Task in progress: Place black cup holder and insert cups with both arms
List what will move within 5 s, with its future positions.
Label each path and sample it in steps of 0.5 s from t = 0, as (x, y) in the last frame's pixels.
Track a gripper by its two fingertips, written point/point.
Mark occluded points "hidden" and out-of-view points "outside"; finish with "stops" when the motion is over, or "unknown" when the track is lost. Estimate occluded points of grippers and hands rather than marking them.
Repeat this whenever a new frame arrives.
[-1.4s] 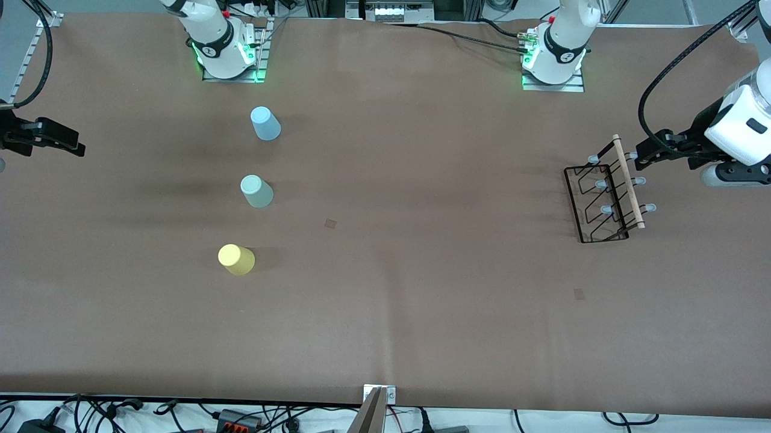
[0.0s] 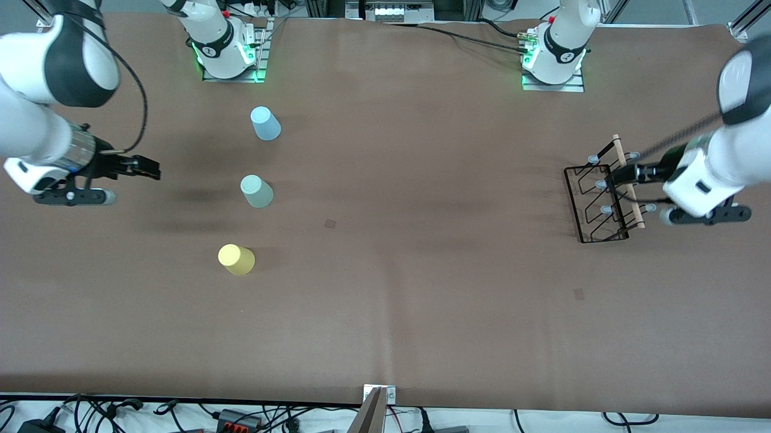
black wire cup holder with wooden handle: (606, 196) (606, 196) (606, 196) (606, 196) (605, 196) (609, 198) (607, 210) (514, 219) (445, 206) (428, 199) (419, 196)
pale green cup: (257, 191) (257, 191) (257, 191) (257, 191) (257, 191) (257, 191) (257, 191) (257, 191) (255, 194) (239, 188) (223, 186)
robot's left gripper: (616, 179)/(660, 177) (620, 202)/(660, 197) (616, 197)/(653, 192) (615, 189)/(639, 185) (621, 185)/(629, 184) (624, 185)/(630, 184) (622, 195)/(629, 195) (526, 202)/(533, 202) (445, 191)/(451, 190) (420, 185)/(426, 184) (414, 185)/(422, 185)
robot's right gripper: (116, 176)/(156, 176) (170, 188)/(207, 190) (204, 203)/(238, 206) (230, 204)/(262, 207) (233, 196)/(264, 199) (237, 189)/(267, 192) (239, 186)/(269, 189) (239, 186)/(268, 189) (243, 188)/(264, 190) (227, 185)/(249, 186) (204, 177)/(228, 179)

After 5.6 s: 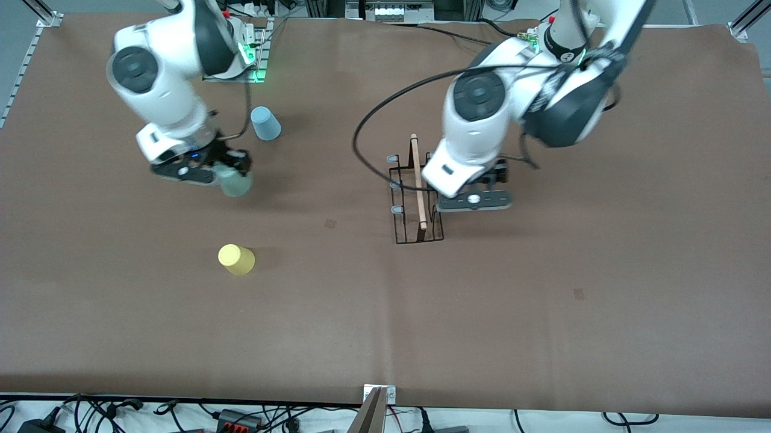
pale green cup: (233, 180) (321, 162) (377, 155) (388, 154) (393, 158) (393, 162) (392, 166) stops
robot's left gripper: (447, 188)/(488, 186) (552, 181)/(600, 185) (605, 159)/(656, 166) (601, 173)/(649, 181) (631, 183)/(678, 187) (635, 157)/(685, 160) (630, 158)/(678, 161) stops
robot's right gripper: (221, 168)/(246, 173) (321, 143)/(344, 150) (369, 142)/(391, 151) (380, 141)/(401, 150) (383, 146)/(405, 154) (366, 152)/(398, 164) (242, 197)/(279, 203) (209, 242)/(244, 244) (204, 251)/(239, 251) (212, 258)/(246, 257) (215, 259)/(247, 258)

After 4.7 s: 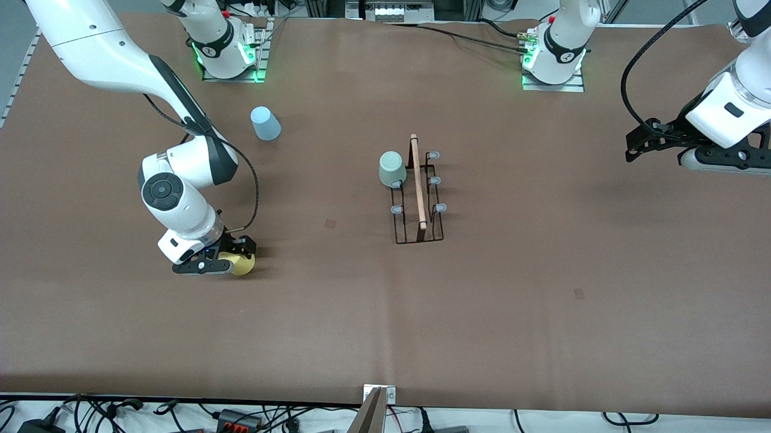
yellow cup: (236, 259) (240, 256) (243, 254) (307, 223) (375, 201) (396, 203) (398, 209) stops
robot's right gripper: (214, 258)/(247, 257) (220, 260)/(245, 259) (219, 262)/(243, 261) (291, 211)/(317, 218) (366, 190)/(389, 200) (383, 195)/(406, 204) (378, 197)/(406, 208) (348, 208)/(382, 221) (166, 195)/(208, 204) (34, 164)/(82, 171) (30, 159)/(75, 166)

